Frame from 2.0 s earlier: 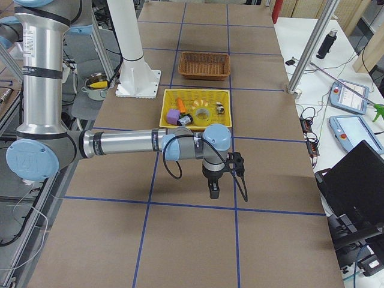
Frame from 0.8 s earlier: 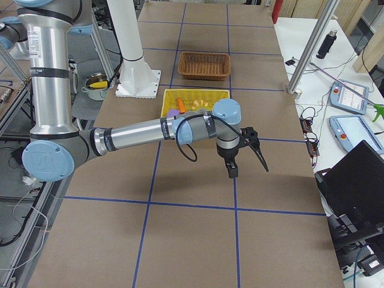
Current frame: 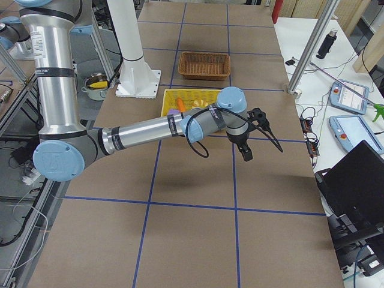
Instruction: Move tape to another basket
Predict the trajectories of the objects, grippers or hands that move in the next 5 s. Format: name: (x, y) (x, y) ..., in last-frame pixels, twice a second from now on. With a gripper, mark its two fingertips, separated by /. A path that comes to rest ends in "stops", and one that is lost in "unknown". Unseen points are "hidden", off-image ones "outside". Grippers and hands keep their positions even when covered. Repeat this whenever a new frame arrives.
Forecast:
yellow tape roll: hidden hidden hidden (202, 116) (202, 116) (202, 116) (203, 115) (217, 111) (231, 104) (234, 85) (233, 66)
robot's left gripper: outside outside outside outside outside outside outside outside outside (238, 9)/(233, 9) (231, 26)/(226, 23)
robot's right gripper: (237, 141)/(246, 158) (237, 129)/(247, 145) (234, 106)/(242, 119) (220, 104)/(228, 115) (208, 109)/(215, 118) (203, 116)/(211, 125) (205, 120)/(208, 123) (219, 115)/(221, 118) (236, 106)/(238, 109) (239, 87)/(241, 90) (232, 70)/(234, 73)

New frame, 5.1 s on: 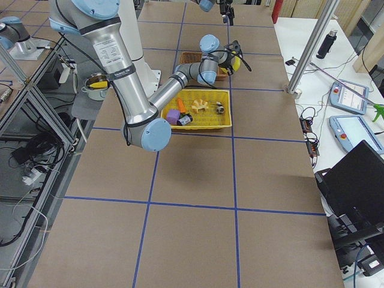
yellow tape roll: (233, 64) (228, 55) (224, 48) (222, 46) (221, 45) (218, 46) (215, 47) (211, 52) (207, 58) (203, 64) (203, 65)
robot's left gripper: (231, 27)/(225, 24) (227, 35)/(222, 31) (226, 38)/(221, 34) (222, 41)/(218, 37) (222, 41)/(220, 39) (221, 41)/(220, 39) (218, 44)/(218, 42) (210, 54)/(210, 51) (206, 59)/(206, 57) (204, 62)/(204, 61) (205, 62)/(204, 61)
robot's right gripper: (231, 68)/(233, 71) (225, 56)/(226, 59) (221, 53)/(223, 56) (220, 49)/(222, 51) (217, 46)/(221, 57) (231, 68)/(235, 81) (247, 100)/(253, 113) (247, 141)/(258, 156) (239, 166)/(248, 184) (234, 172)/(242, 192) (234, 172)/(242, 192)

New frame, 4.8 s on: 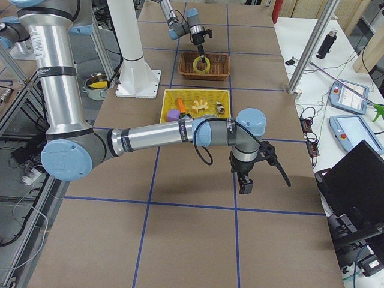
robot's left gripper: (204, 63)/(203, 62) (212, 56)/(210, 54) (226, 42)/(224, 42) (240, 14)/(237, 17) outside outside outside outside stops
robot's right gripper: (234, 172)/(242, 192) (234, 173)/(242, 192) (232, 176)/(239, 196) (227, 181)/(234, 201) (227, 182)/(232, 203) (227, 182)/(232, 203) (226, 182)/(231, 203) (226, 180)/(230, 201) (224, 181)/(229, 201) (222, 183)/(226, 204) (221, 186)/(224, 207)

